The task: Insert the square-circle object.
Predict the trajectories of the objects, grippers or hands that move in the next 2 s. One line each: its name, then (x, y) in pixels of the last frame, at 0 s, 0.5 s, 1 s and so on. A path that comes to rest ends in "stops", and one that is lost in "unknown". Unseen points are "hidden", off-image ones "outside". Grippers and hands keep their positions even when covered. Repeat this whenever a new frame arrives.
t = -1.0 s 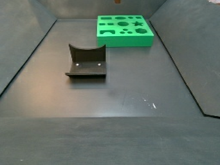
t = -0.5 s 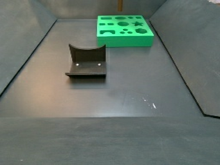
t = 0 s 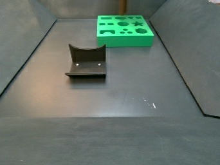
brown two-pronged square-circle peg: (123, 7) (131, 9) (135, 9) (134, 8) (136, 8)

